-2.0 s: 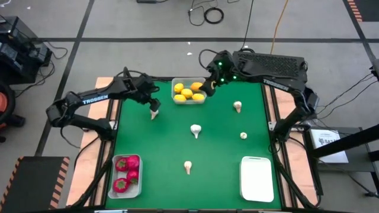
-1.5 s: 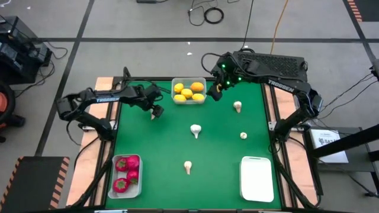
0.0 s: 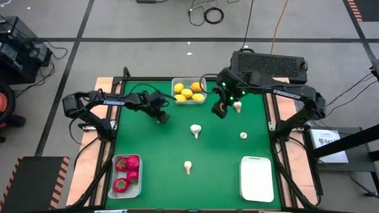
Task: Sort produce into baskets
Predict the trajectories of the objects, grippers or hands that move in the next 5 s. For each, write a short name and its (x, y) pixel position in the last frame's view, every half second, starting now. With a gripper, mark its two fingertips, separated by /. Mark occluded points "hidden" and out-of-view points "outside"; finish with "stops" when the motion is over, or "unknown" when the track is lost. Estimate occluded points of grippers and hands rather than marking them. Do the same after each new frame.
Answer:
pinkish garlic bulb: (159, 118) (182, 143) (206, 167) (231, 173) (246, 171) (248, 168) (249, 170) (251, 172) stops
robot's left gripper: (161, 114)/(165, 117) (187, 132)/(190, 136) (206, 166)/(209, 172) (239, 177)/(241, 184) (251, 171)/(252, 178) (252, 167)/(253, 175) (251, 163)/(253, 173) (219, 142)/(221, 153) (198, 122)/(199, 132) (198, 124)/(198, 134) (196, 119)/(199, 129)
robot's right gripper: (212, 112)/(217, 105) (233, 135)/(237, 127) (246, 172)/(251, 165) (258, 180)/(264, 174) (260, 177)/(266, 172) (257, 174)/(264, 169) (257, 175)/(264, 169) (255, 177)/(261, 171) (248, 168)/(255, 162) (240, 159)/(247, 156) (238, 151)/(245, 145)

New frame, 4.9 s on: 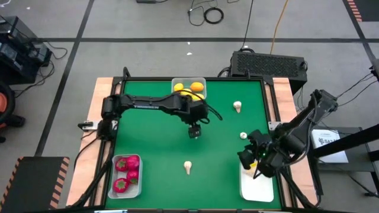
white garlic bulb: hidden (195, 130) (195, 130) (195, 130) (195, 130) (202, 135) (232, 156) (247, 171) (253, 175) stops
robot's left gripper: (196, 119)/(199, 128) (199, 121)/(201, 130) (200, 122)/(201, 131) (199, 123)/(200, 132) (198, 125)/(199, 133) (202, 131)/(202, 136) (233, 150)/(233, 156) (248, 166)/(247, 172) (254, 170)/(253, 177) (254, 167)/(252, 177) (240, 160)/(238, 170)
robot's right gripper: (238, 153)/(245, 148) (239, 145)/(245, 138) (240, 147)/(245, 139) (240, 147)/(245, 139) (240, 146)/(245, 139) (240, 146)/(245, 139) (243, 150)/(249, 143) (248, 157)/(253, 149) (252, 161)/(256, 153) stops

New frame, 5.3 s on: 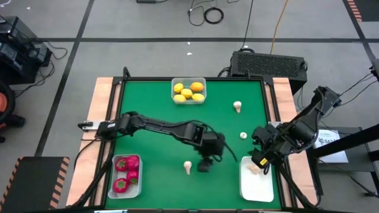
pinkish garlic bulb: (188, 167) hidden hidden hidden hidden hidden hidden hidden (244, 167) (249, 169) (250, 170)
robot's left gripper: (216, 154)/(215, 164) (188, 161)/(183, 171) (191, 169)/(182, 175) (195, 166)/(187, 172) (192, 162)/(185, 169) (193, 163)/(186, 169) (193, 163)/(186, 169) (197, 163)/(193, 168) (240, 162)/(237, 168) (256, 168)/(255, 175) (257, 165)/(256, 176)
robot's right gripper: (249, 153)/(253, 144) (242, 150)/(246, 141) (238, 151)/(241, 142) (237, 150)/(241, 142) (238, 151)/(241, 142) (238, 151)/(241, 142) (238, 151)/(241, 142) (241, 154)/(244, 145) (252, 154)/(254, 146) (257, 157)/(258, 148) (258, 158)/(258, 149)

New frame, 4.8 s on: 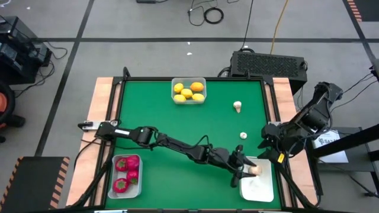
pinkish garlic bulb: (253, 170) (246, 169) stops
robot's left gripper: (257, 167)/(256, 176) (254, 161)/(252, 172) (205, 133)/(204, 144) (167, 112)/(167, 123) (166, 113)/(169, 123) (169, 114)/(172, 123) (170, 113)/(173, 123) (170, 112)/(173, 122) (170, 112)/(173, 122) (171, 111)/(174, 121) (178, 108)/(180, 119)
robot's right gripper: (258, 158)/(258, 149) (258, 156)/(258, 147) (249, 142)/(253, 135) (243, 131)/(250, 125) (239, 132)/(248, 127) (239, 133)/(249, 128) (238, 135)/(247, 132) (239, 137)/(247, 134) (240, 139)/(247, 136) (235, 138)/(239, 136) (233, 161)/(237, 159)

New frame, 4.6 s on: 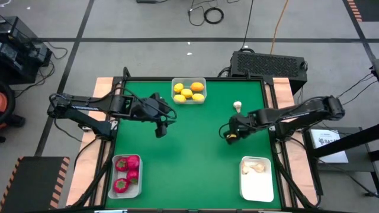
pinkish garlic bulb: (237, 106) (237, 106) (237, 106) (237, 106) (237, 106) hidden (237, 106) (237, 106) (237, 106) (234, 110) (221, 125)
robot's left gripper: (173, 110)/(176, 121) (178, 108)/(180, 119) (189, 113)/(190, 125) (198, 118)/(197, 130) (196, 122)/(196, 132) (194, 127)/(194, 138) (194, 126)/(195, 136) (194, 124)/(195, 134) (194, 122)/(196, 132) (190, 122)/(192, 132) (175, 118)/(175, 130)
robot's right gripper: (232, 138)/(236, 136) (238, 168)/(241, 166) (252, 175)/(257, 174) (252, 177)/(262, 174) (244, 157)/(252, 153) (235, 119)/(243, 115) (233, 107)/(242, 101) (231, 107)/(241, 101) (232, 110)/(241, 105) (233, 111)/(237, 109) (215, 117)/(220, 115)

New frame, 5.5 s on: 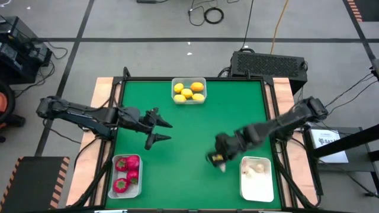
pinkish garlic bulb: (221, 166) (244, 188) (248, 188) stops
robot's left gripper: (172, 127)/(171, 137) (180, 127)/(178, 137) (182, 127)/(180, 135) (181, 131)/(179, 138) (181, 130)/(178, 138) (168, 111)/(168, 120) (151, 101)/(153, 109) (135, 95)/(136, 103) (140, 102)/(141, 108) (145, 108)/(146, 111) (147, 111)/(147, 112)
robot's right gripper: (215, 160)/(220, 158) (247, 180)/(254, 178) (252, 178)/(260, 175) (250, 179)/(262, 172) (243, 157)/(252, 149) (220, 139)/(225, 129) (211, 119)/(212, 114) (236, 103)/(236, 103) (234, 119)/(234, 119) (234, 127)/(234, 127) (234, 131)/(234, 131)

